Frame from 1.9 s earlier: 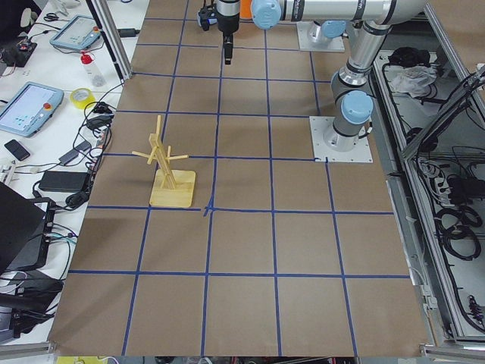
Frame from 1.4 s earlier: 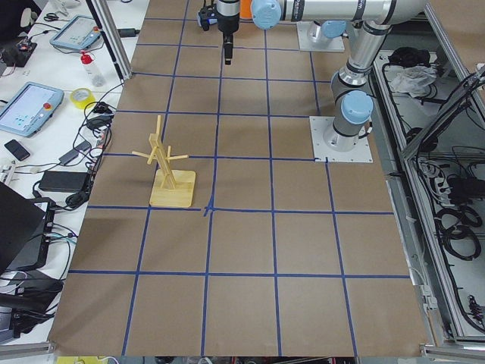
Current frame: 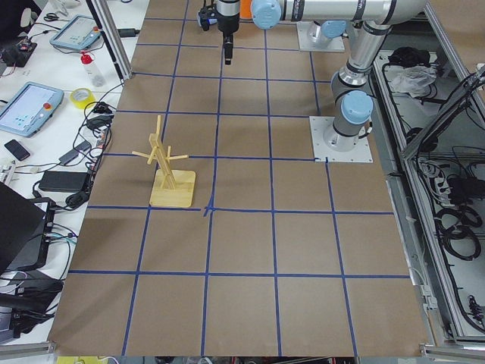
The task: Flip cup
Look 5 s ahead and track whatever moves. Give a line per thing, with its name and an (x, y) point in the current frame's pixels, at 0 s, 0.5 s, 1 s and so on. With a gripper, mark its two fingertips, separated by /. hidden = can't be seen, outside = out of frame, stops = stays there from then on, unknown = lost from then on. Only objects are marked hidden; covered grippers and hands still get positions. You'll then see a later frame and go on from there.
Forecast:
light blue cup: (203, 18) (203, 18) (203, 18) (203, 18) (203, 18) (203, 18) (202, 17) (200, 17) (196, 19) (197, 32) (201, 46)
robot's right gripper: outside outside outside (209, 11)/(206, 2) (212, 18)/(208, 9) (212, 19)/(208, 10) (209, 25)/(206, 16) (207, 24)/(205, 20) (202, 25)/(200, 22) (201, 39)/(199, 36) (209, 53)/(206, 51)

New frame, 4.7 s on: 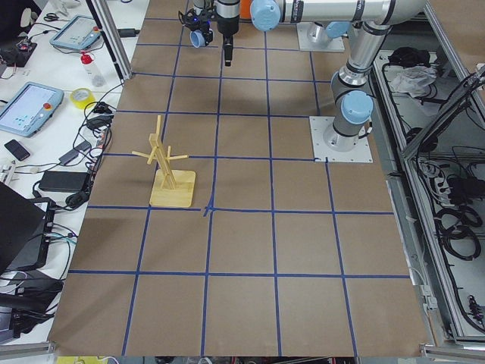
light blue cup: (198, 38) (203, 50) (208, 63) (214, 76) (216, 82) stops
robot's left gripper: (228, 67)/(227, 51) (228, 66)/(227, 51) (228, 67)/(227, 51) (228, 66)/(227, 51) (228, 66)/(227, 51) (228, 67)/(227, 51) (228, 67)/(227, 52) (228, 68)/(227, 53) (221, 78)/(220, 63) (212, 87)/(211, 70) (200, 92)/(199, 73)
robot's right gripper: (204, 44)/(201, 41) (211, 57)/(208, 56) (214, 65)/(210, 64) (217, 80)/(213, 80) (219, 86)/(215, 86) (224, 86)/(213, 86) (224, 79)/(207, 78) (218, 46)/(200, 40) (220, 13)/(205, 5) outside outside

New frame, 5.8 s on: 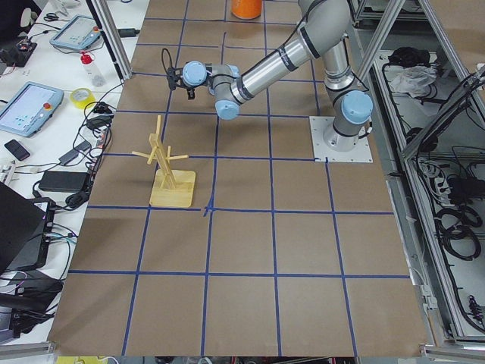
light blue cup: hidden (217, 83) (217, 83) (217, 83) (217, 83) (213, 85) (204, 89) (193, 99) (179, 116) (182, 120) (185, 122)
robot's left gripper: (190, 93)/(189, 74) (206, 96)/(203, 77) (215, 92)/(212, 74) (219, 87)/(217, 74) (217, 81)/(216, 76) (213, 80)/(213, 78) (204, 75)/(204, 74) (195, 90)/(195, 89) (180, 107)/(180, 106) (181, 112)/(181, 111) (185, 114)/(185, 113)

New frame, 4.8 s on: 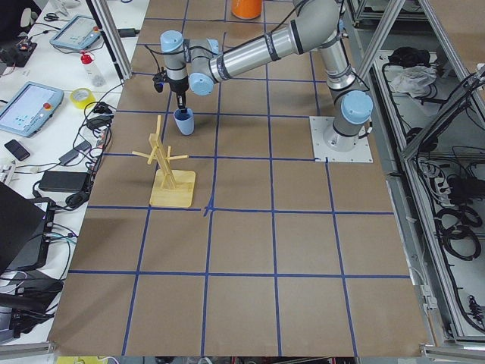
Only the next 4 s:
robot's left gripper: (184, 113)/(184, 112) (186, 114)/(186, 110) (187, 102)/(187, 89) (207, 77)/(206, 63) (235, 57)/(232, 43) (232, 54)/(229, 39) (224, 56)/(222, 42) stops

